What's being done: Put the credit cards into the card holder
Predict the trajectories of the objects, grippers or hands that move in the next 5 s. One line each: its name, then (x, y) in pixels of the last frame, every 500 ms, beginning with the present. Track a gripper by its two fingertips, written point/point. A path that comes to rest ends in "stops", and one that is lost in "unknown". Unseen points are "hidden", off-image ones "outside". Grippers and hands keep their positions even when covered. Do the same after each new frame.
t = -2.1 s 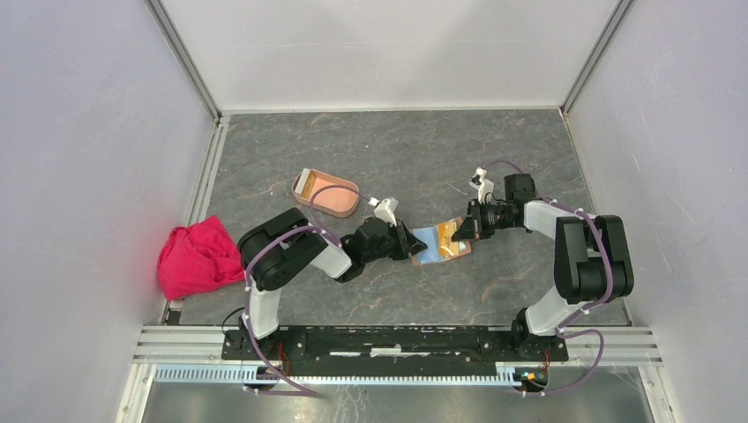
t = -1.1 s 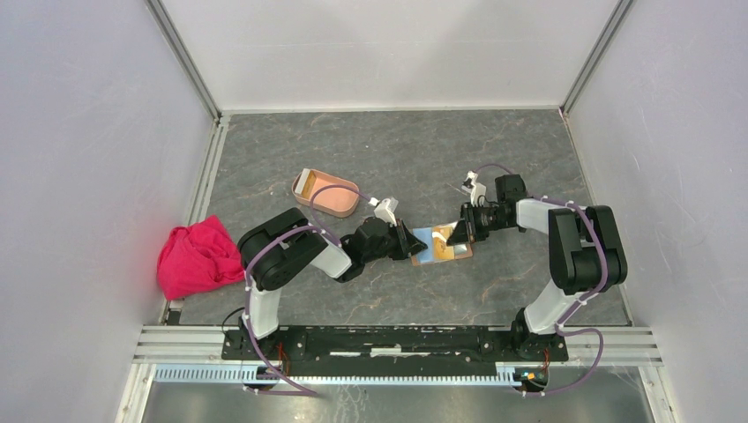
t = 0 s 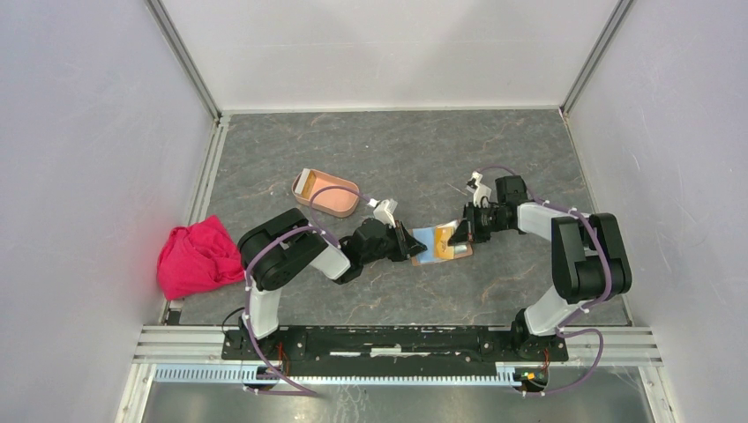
orange credit card: (444, 242) (440, 243) (436, 243) (433, 243) (432, 243) (430, 244) (429, 247) (427, 248) stops
robot's left gripper: (425, 247)/(426, 247) (425, 248)/(426, 248) (425, 249)/(426, 249) (426, 246)/(429, 247) (429, 246)/(431, 246) (428, 245)/(430, 245) (417, 243)/(420, 243) (411, 245)/(414, 245) (407, 249)/(410, 248) stops
robot's right gripper: (450, 242)/(450, 242) (445, 243)/(445, 243) (442, 243)/(442, 243) (437, 242)/(440, 241) (434, 243)/(440, 240) (432, 244)/(439, 237) (427, 248)/(432, 239) (429, 247)/(435, 236) (435, 235)/(435, 235) (433, 241)/(433, 241) (431, 243)/(431, 243)

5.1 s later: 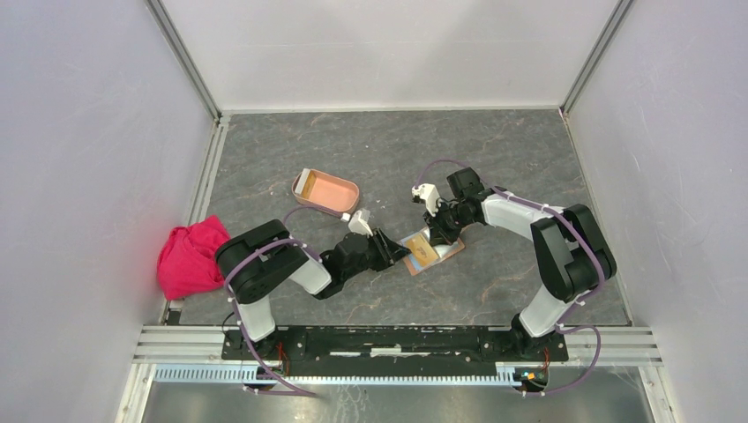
orange credit card: (423, 250) (422, 250) (422, 250) (422, 250) (425, 246) (429, 244) (437, 244) stops
robot's left gripper: (405, 252)/(410, 250) (406, 251)/(412, 248) (407, 251)/(413, 247) (408, 250)/(414, 247) (413, 246)/(418, 244) (419, 240)/(422, 238) (425, 241)/(426, 240) (422, 243)/(424, 242) (409, 235)/(413, 234) (368, 211)/(392, 212) (322, 159)/(350, 157)
robot's right gripper: (431, 243)/(431, 243) (430, 245)/(430, 245) (430, 246)/(430, 246) (429, 247)/(429, 247) (429, 247)/(429, 247) (431, 245)/(432, 243) (436, 241)/(437, 239) (449, 226)/(451, 223) (429, 254)/(430, 252) (436, 233)/(437, 229) (439, 244)/(439, 229)

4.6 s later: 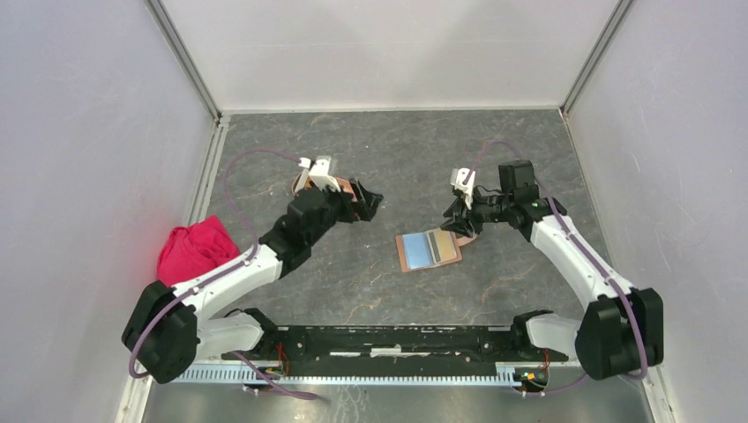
robot's left gripper: (354, 194)/(380, 195) (309, 161)/(338, 158) (290, 171)/(318, 175) (291, 180)/(311, 185) (290, 180)/(307, 183) (292, 179)/(306, 182) (292, 179)/(305, 181) (295, 178)/(303, 179) (301, 179)/(302, 179) (305, 178)/(305, 178) (311, 180)/(311, 180)
robot's right gripper: (440, 227)/(443, 216) (440, 244)/(440, 230) (440, 244)/(440, 229) (441, 246)/(441, 231) stops

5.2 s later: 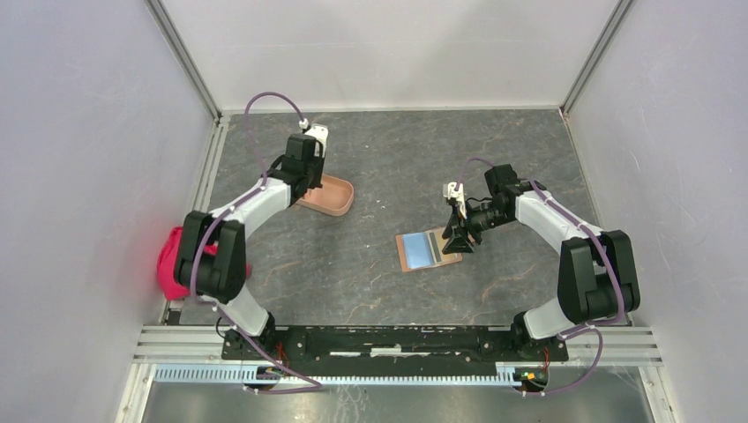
orange credit card: hidden (355, 182) (408, 220) (431, 225) (436, 232) (436, 234) (434, 238) (420, 245) stops
robot's left gripper: (313, 175)/(313, 175) (348, 180)/(348, 180) (399, 216)/(399, 216) (422, 222)/(422, 222) (428, 227)/(428, 227) (428, 232)/(434, 235) (431, 240)/(434, 243) (420, 248)/(420, 248) (417, 252)/(417, 252) (418, 245)/(418, 245) (421, 252)/(421, 252)
robot's right gripper: (443, 251)/(443, 237) (446, 245)/(446, 230) (445, 239)/(445, 222) (444, 235)/(443, 222) (441, 226)/(441, 225) (441, 229)/(441, 229) (439, 232)/(439, 232) (443, 228)/(446, 214) (451, 230)/(453, 226) (445, 239)/(447, 236) (448, 239)/(450, 238)

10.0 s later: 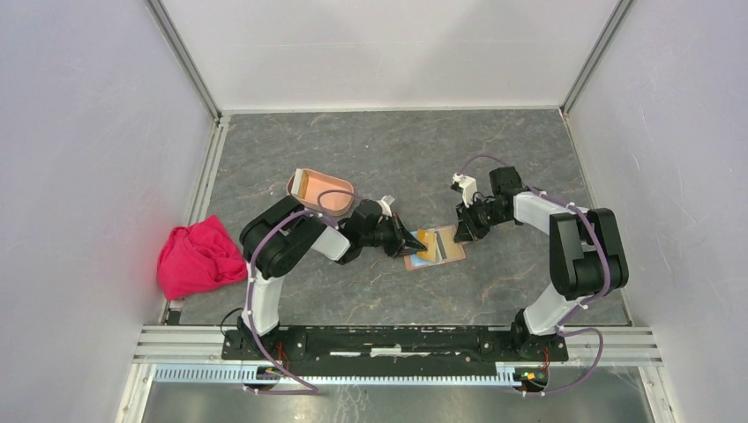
robot's right gripper: (455, 239)/(456, 238) (454, 239)/(456, 238) (454, 239)/(455, 238) (454, 239)/(455, 238) (452, 239)/(453, 237) (447, 236)/(448, 233) (439, 248)/(440, 247) (440, 249)/(441, 248) (440, 249)/(441, 248) (439, 249)/(440, 248) (453, 237)/(454, 236)

